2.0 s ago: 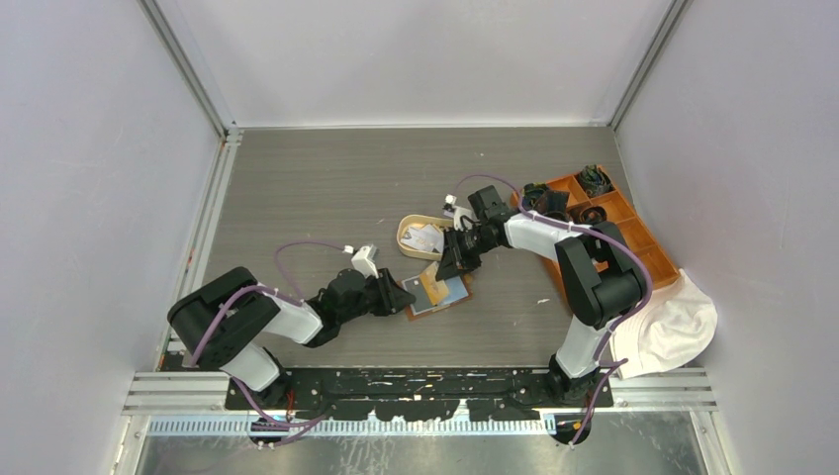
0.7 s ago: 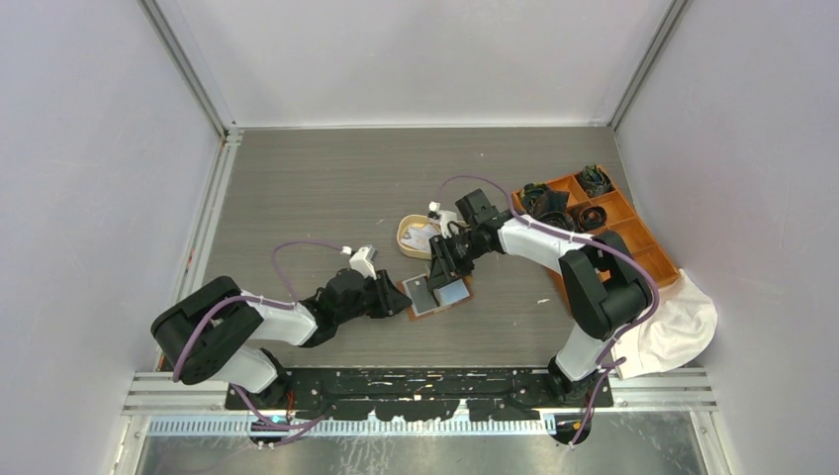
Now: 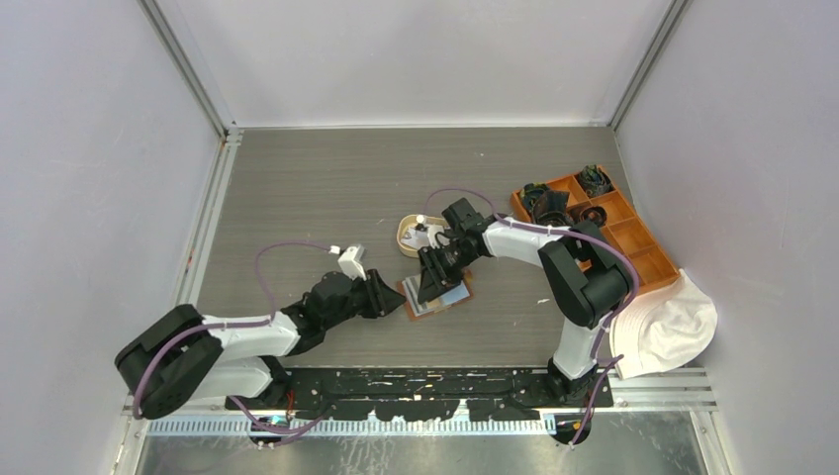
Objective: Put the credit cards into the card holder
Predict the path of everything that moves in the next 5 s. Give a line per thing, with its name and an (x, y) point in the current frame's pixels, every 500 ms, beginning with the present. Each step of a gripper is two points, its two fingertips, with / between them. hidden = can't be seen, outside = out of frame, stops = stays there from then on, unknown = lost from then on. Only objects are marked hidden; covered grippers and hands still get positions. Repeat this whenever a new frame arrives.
robot's left gripper: (396, 297)/(404, 297) (389, 293)/(397, 293) (385, 294)/(400, 295) (367, 261)/(392, 262) (371, 265)/(394, 262) (382, 251)/(401, 246) (391, 235)/(407, 232) (395, 239)/(400, 238) stops
robot's right gripper: (419, 301)/(427, 299) (421, 299)/(423, 299) (430, 277)/(432, 275) (427, 239)/(445, 219) (438, 235)/(450, 231) (442, 241)/(454, 239) (438, 241)/(450, 239) (428, 240)/(439, 240) (424, 236)/(436, 238) stops

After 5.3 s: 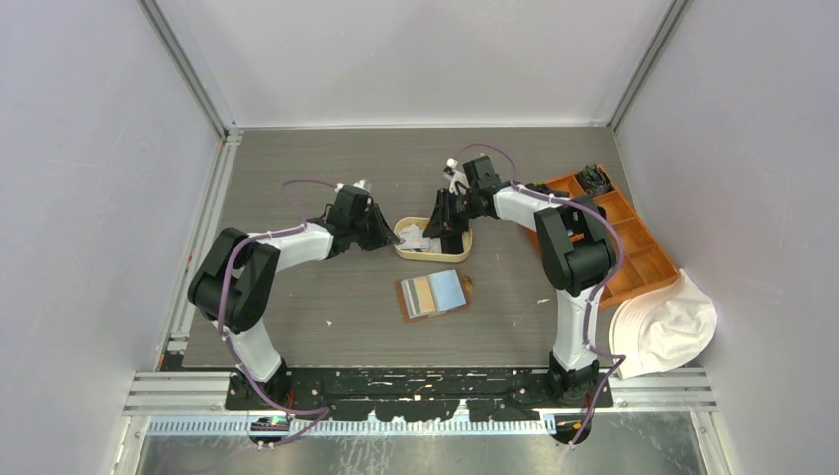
white credit card: (416, 237) (416, 237) (417, 235) (424, 231) (431, 226) (430, 222) (422, 211) (416, 206) (412, 228) (418, 270) (419, 291)
robot's left gripper: (395, 242)/(398, 241) (395, 242)/(398, 241) (395, 242)/(398, 241) (395, 243)/(399, 242) (389, 233)/(399, 228) (374, 236)/(390, 231) (386, 240)/(392, 236) (404, 206)/(406, 204) (399, 211)/(399, 211) (418, 266)/(418, 267) (420, 279)/(421, 282)
robot's right gripper: (423, 236)/(429, 237) (421, 235)/(425, 235) (424, 233)/(425, 233) (434, 230)/(435, 230) (443, 219)/(444, 219) (444, 224)/(444, 224) (438, 211)/(438, 211) (431, 206)/(431, 206) (433, 227)/(439, 220) (436, 292)/(433, 273) (428, 289)/(428, 288)

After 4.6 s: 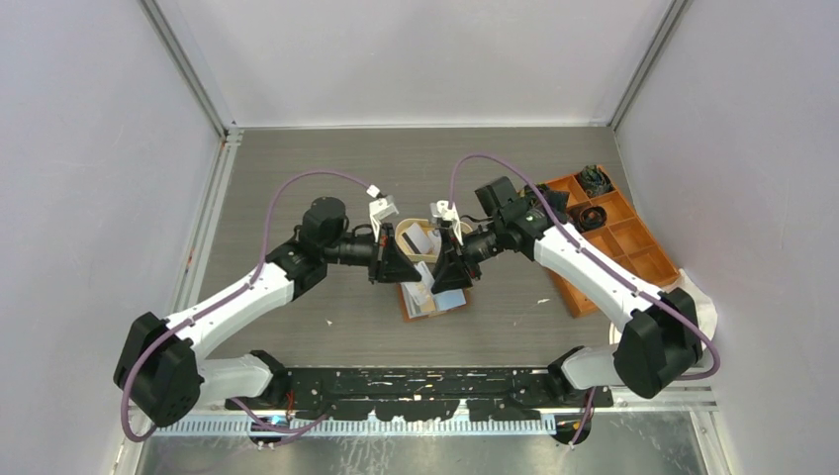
beige oval tray: (434, 240) (434, 240) (434, 240) (434, 240) (434, 240) (434, 240) (434, 240) (434, 240) (435, 229) (436, 218) (437, 217)
white credit card: (421, 283) (418, 294) (413, 282) (415, 279) (422, 284) (428, 284) (434, 286) (434, 280) (438, 274) stops
robot's left gripper: (421, 276)/(421, 276) (413, 273)/(418, 287) (391, 266)/(399, 279) (407, 265)/(407, 265) (412, 276)/(412, 276) (401, 268)/(404, 272) (381, 290)/(388, 289) (379, 294)/(386, 293) (383, 296)/(389, 295) (408, 299)/(413, 300) (417, 302)/(419, 302)
robot's right gripper: (432, 289)/(430, 281) (426, 291)/(426, 291) (421, 281)/(421, 281) (422, 276)/(423, 273) (426, 268)/(427, 264) (426, 264)/(426, 263) (440, 279)/(440, 279) (443, 266)/(443, 266) (451, 244)/(451, 244) (449, 249)/(449, 249) (450, 263)/(450, 263)

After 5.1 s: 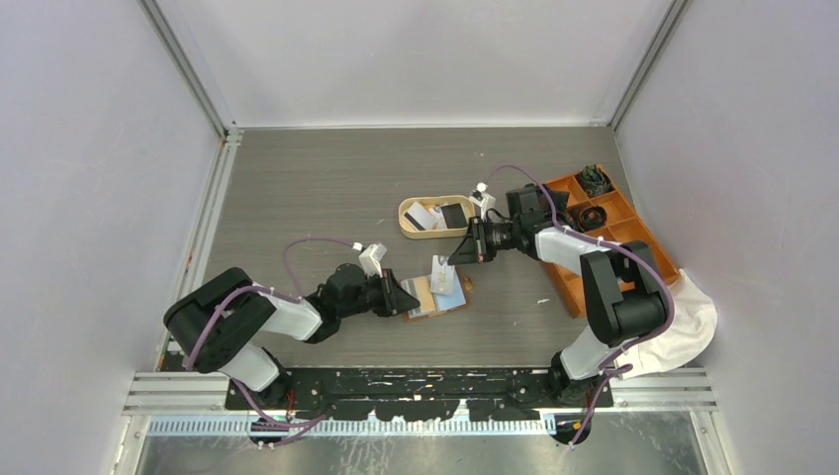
white credit card: (442, 274) (440, 277) (440, 281) (440, 285) (439, 288) (438, 291) (438, 293) (435, 295) stops
robot's right gripper: (449, 261)/(449, 261) (448, 263)/(448, 263) (448, 269)/(448, 269) (448, 274)/(448, 274) (449, 279)/(449, 279) (450, 279)/(450, 279) (445, 280)/(445, 280) (442, 284)/(442, 284) (444, 285)/(444, 285) (439, 285)/(439, 285) (435, 285)/(436, 285)

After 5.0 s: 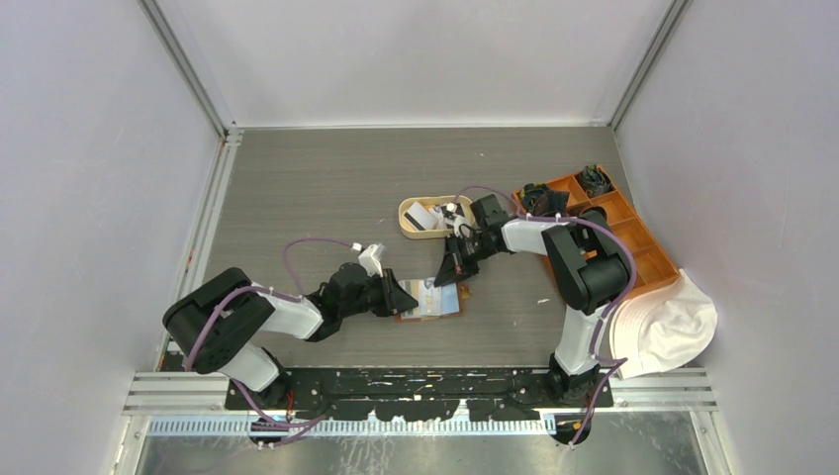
robot's left gripper: (414, 302)/(417, 302) (407, 295)/(411, 295) (379, 302)/(385, 302) (388, 304)/(393, 304) (394, 301)/(399, 301) (398, 300)/(402, 300) (397, 302)/(401, 302) (397, 302)/(401, 302) (393, 302)/(398, 302) (399, 297)/(403, 297) (406, 297)/(409, 297)
robot's right gripper: (435, 285)/(436, 285) (433, 285)/(433, 285) (433, 285)/(433, 285) (433, 285)/(433, 285) (430, 285)/(430, 285) (430, 285)/(430, 285) (429, 284)/(436, 285) (437, 282)/(447, 280) (448, 280)/(449, 279) (453, 289)/(453, 289) (446, 291)/(447, 291)

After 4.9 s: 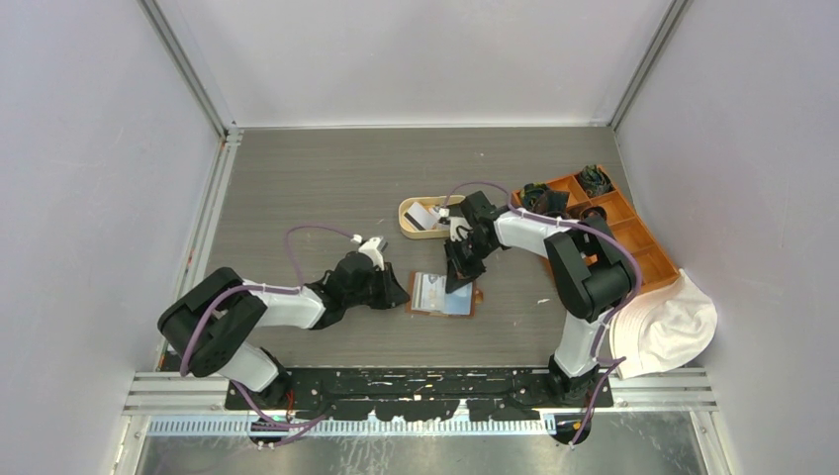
robot's left gripper: (405, 297)/(408, 297) (407, 298)/(410, 298) (406, 301)/(409, 301) (407, 302)/(410, 302) (410, 302)/(413, 302) (390, 303)/(396, 304) (358, 269)/(383, 278) (347, 277)/(374, 285) (348, 280)/(378, 287) (356, 278)/(384, 285) (358, 278)/(386, 283)
robot's right gripper: (447, 291)/(448, 291) (440, 291)/(440, 291) (443, 286)/(443, 286) (442, 291)/(442, 291) (437, 293)/(438, 293) (441, 275)/(443, 274) (433, 187)/(453, 176) (420, 210)/(440, 209) (420, 215)/(435, 214) (418, 221)/(428, 221) (415, 224)/(422, 224)

